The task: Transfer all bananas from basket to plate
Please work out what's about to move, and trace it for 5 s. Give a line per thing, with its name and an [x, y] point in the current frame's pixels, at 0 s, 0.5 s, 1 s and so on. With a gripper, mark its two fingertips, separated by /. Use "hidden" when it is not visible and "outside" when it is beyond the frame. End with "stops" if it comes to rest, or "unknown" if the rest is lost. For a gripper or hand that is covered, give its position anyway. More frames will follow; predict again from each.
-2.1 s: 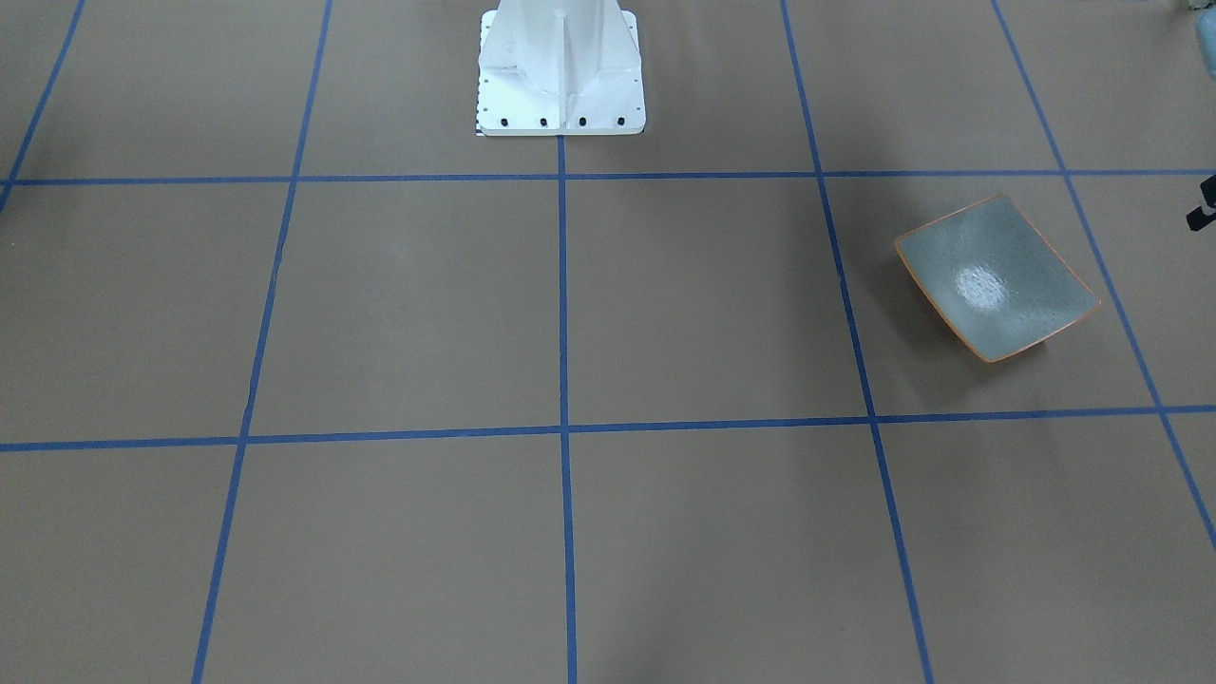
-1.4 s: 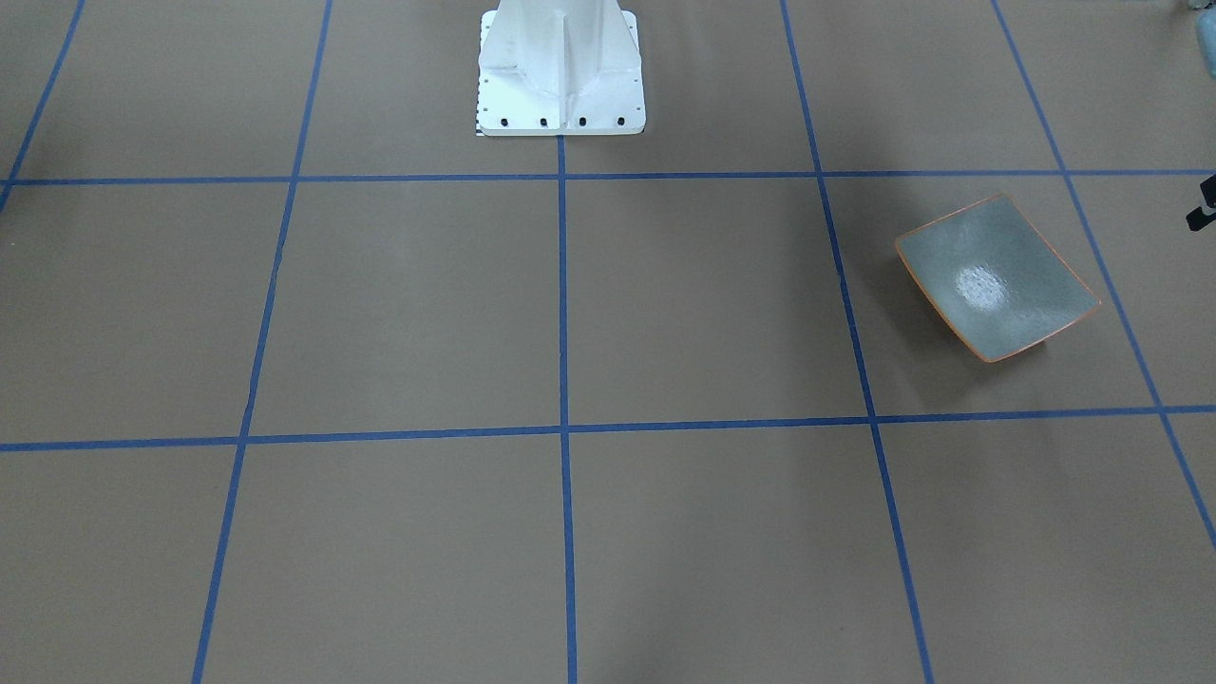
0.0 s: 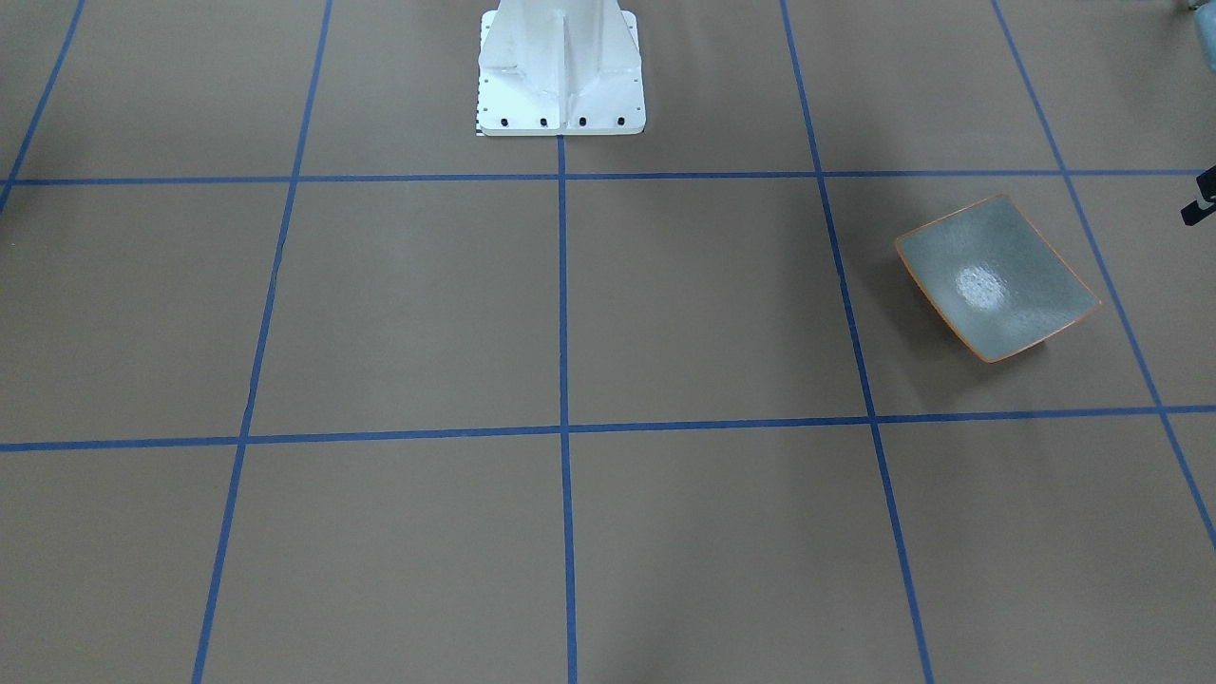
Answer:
yellow banana: hidden hidden hidden hidden hidden [303, 413] [484, 355] [537, 327] [563, 315] [571, 314] [583, 313]
robot's left gripper: outside/[1188, 221] outside/[1184, 221] outside/[1184, 232] [1198, 291]/[1130, 281] [984, 344]/[918, 332] [785, 353]/[716, 334] [704, 350]/[638, 322] [655, 331]/[593, 293] [606, 319]/[547, 283] [598, 319]/[544, 288] [582, 317]/[550, 299]
robot's right gripper: outside outside outside outside [75, 411]/[46, 412] [351, 348]/[321, 351] [515, 300]/[488, 307] [564, 268]/[539, 277] [593, 257]/[568, 269] stops

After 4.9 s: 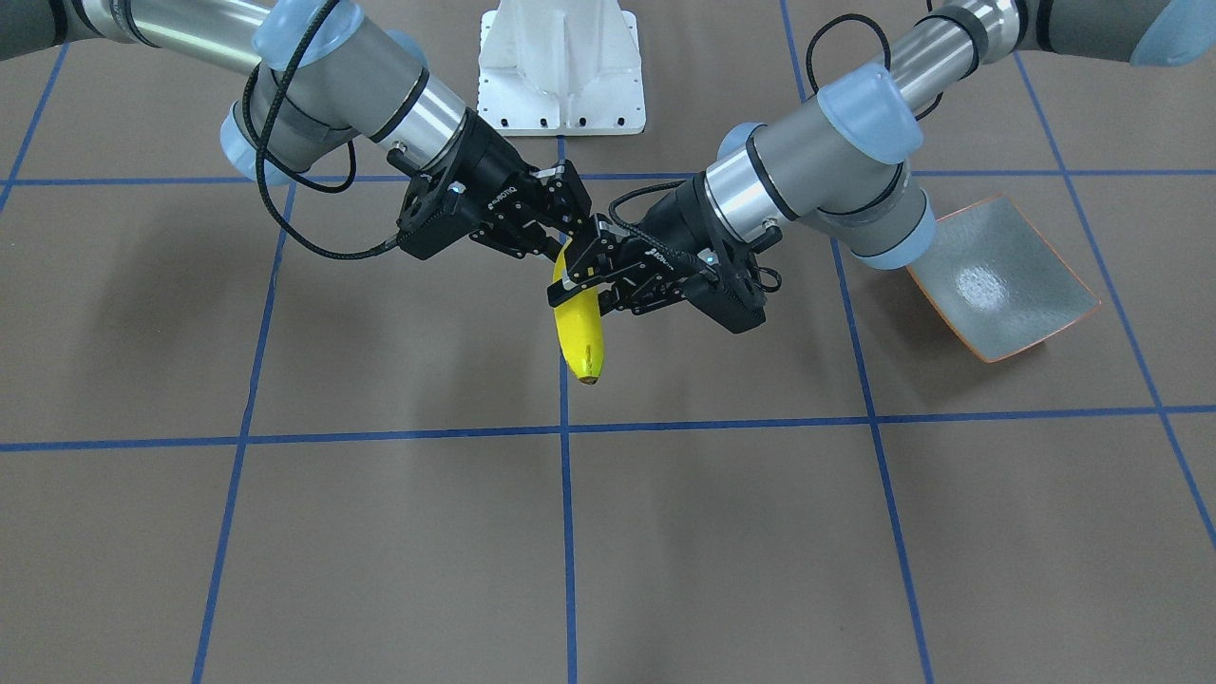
yellow banana: [578, 313] [621, 307] [676, 301] [867, 309] [976, 307] [976, 292] [975, 276] stops
robot's left gripper: [585, 318]/[549, 297] [577, 313]/[555, 302] [681, 312]/[663, 304] [905, 331]/[891, 329] [1017, 318]/[1002, 318] [1053, 298]/[1038, 300] [1064, 295]/[1038, 298] [1072, 292]/[1032, 295] [1067, 303]/[1026, 305] stops
robot's right gripper: [598, 252]/[573, 265] [600, 248]/[560, 271] [511, 233]/[460, 268] [425, 281]/[375, 305] [399, 308]/[349, 325] [380, 319]/[330, 332] [361, 327]/[312, 338] [281, 349]/[233, 355] [54, 374]/outside outside outside

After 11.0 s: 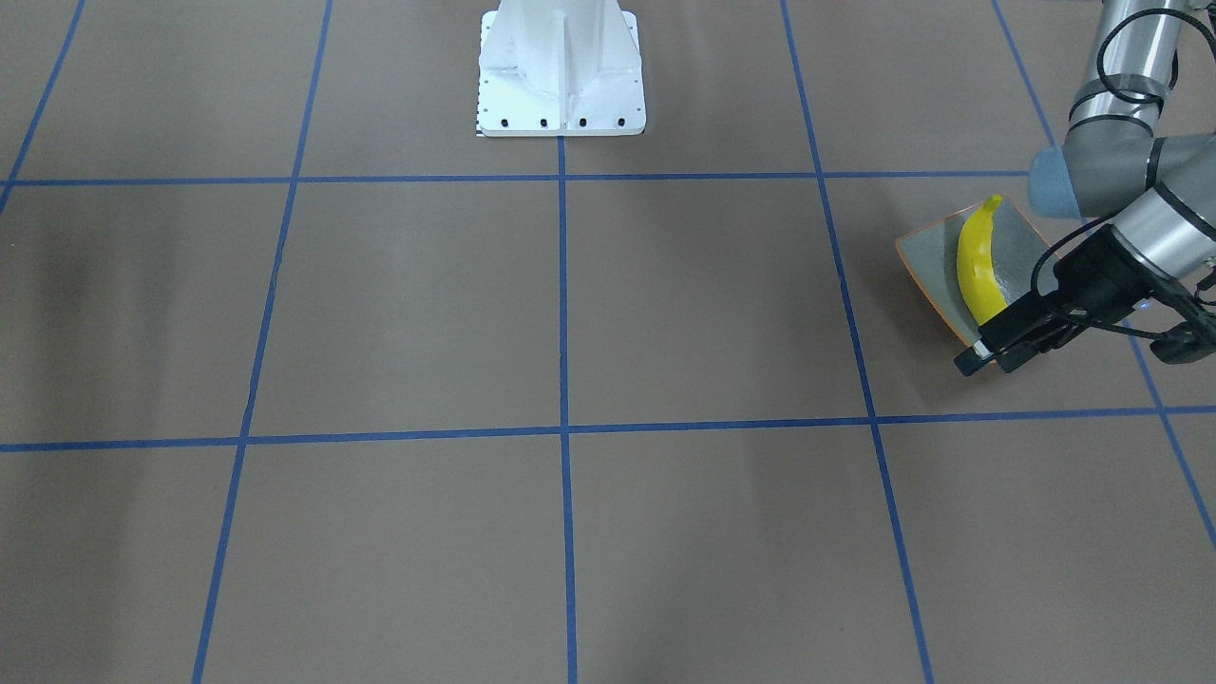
yellow banana: hidden hidden [472, 352] [549, 307] [563, 303] [574, 300] [575, 294] [582, 288] [629, 285] [730, 287] [885, 293]
robot's left gripper: [997, 368]/[958, 370] [915, 385]/[875, 387] [805, 359]/[759, 358] [691, 315]/[638, 308] [612, 285]/[557, 274] [597, 288]/[543, 276] [586, 289]/[539, 278] [560, 286]/[536, 281] [579, 287]/[556, 282] [718, 295]/[698, 290] [914, 308]/[895, 301]
robot's right gripper: outside [276, 353]/[245, 353] [475, 294]/[442, 298] [552, 251]/[522, 259] [565, 249]/[535, 257] [576, 239]/[546, 247] [578, 235]/[549, 244] [585, 225]/[539, 242] [553, 203]/[490, 228] [493, 236]/[431, 254] [469, 255]/[407, 269]

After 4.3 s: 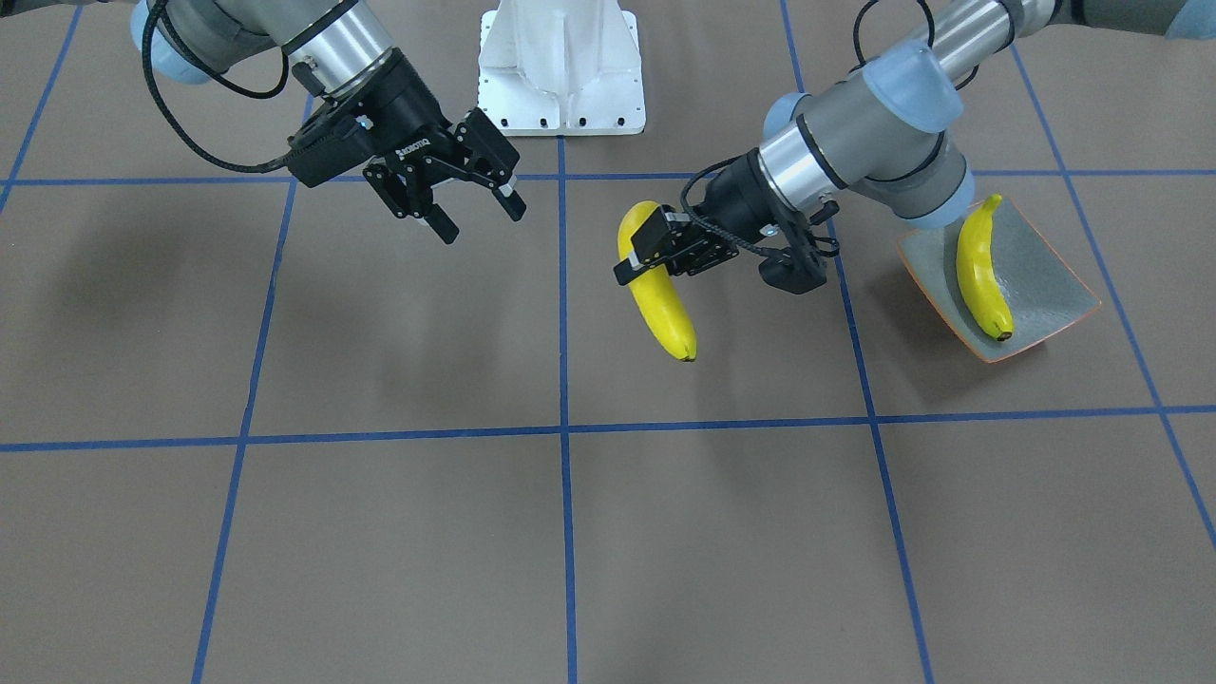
yellow banana: [654, 283] [809, 290] [964, 297] [1051, 295] [1078, 286] [1077, 283] [1054, 282] [1026, 282] [1008, 281] stops
robot's left gripper: [636, 285]/[615, 280] [823, 306]/[804, 300] [978, 305]/[958, 298] [1039, 301]/[1018, 299] [1064, 291]/[1043, 292] [1066, 290]/[1044, 292] [1046, 287]/[1024, 288] [1037, 285]/[1014, 286] [1039, 282]/[1000, 282] [1025, 272]/[980, 267] [1010, 286]/[963, 277]
robot's right gripper: [521, 217]/[459, 238] [476, 248]/[415, 263] [464, 259]/[402, 273] [450, 271]/[389, 281] [449, 283]/[389, 291] [446, 286]/[386, 293] [445, 287]/[385, 294] [445, 287]/[385, 294] [445, 286]/[385, 293] [420, 294]/[359, 299] [282, 317]/[219, 320]

